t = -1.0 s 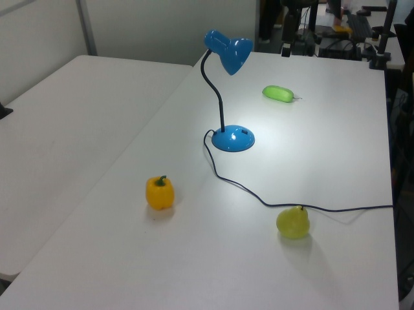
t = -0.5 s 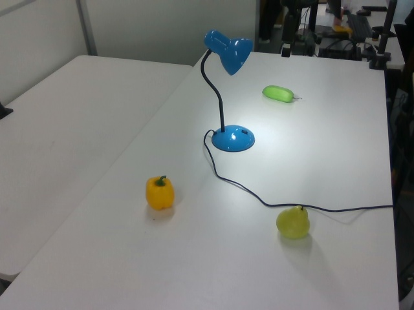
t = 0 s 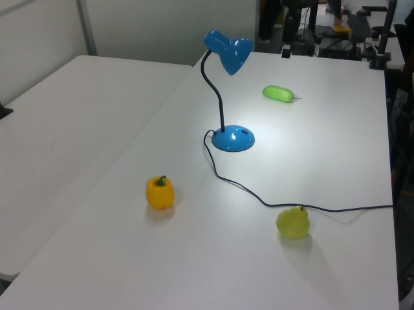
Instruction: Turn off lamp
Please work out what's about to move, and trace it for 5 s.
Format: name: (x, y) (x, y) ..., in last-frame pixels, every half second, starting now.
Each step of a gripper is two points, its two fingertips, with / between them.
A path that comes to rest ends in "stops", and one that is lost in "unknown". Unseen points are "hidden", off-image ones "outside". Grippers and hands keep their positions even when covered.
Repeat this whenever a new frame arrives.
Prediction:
gripper: (290, 46)/(285, 56) (283, 55)/(283, 55) (290, 77)/(290, 77) (304, 102)/(304, 102) (297, 123)/(297, 123) (278, 127)/(278, 127) (262, 125)/(262, 125) (254, 123)/(254, 123) (246, 122)/(245, 122) (242, 125)/(242, 125) (242, 129)/(242, 129)

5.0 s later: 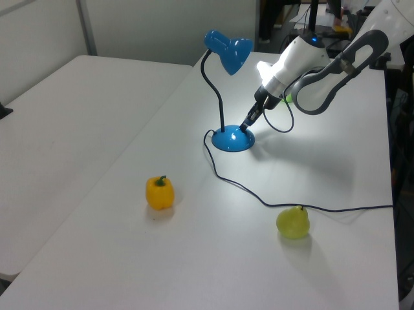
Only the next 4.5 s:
gripper: (242, 129)/(242, 129) (242, 129)/(242, 129) (242, 129)/(242, 129) (242, 130)/(242, 130) (249, 133)/(249, 133) (253, 137)/(253, 137) (285, 138)/(285, 142) (314, 88)/(314, 100) (314, 45)/(306, 55) (299, 40)/(293, 49)

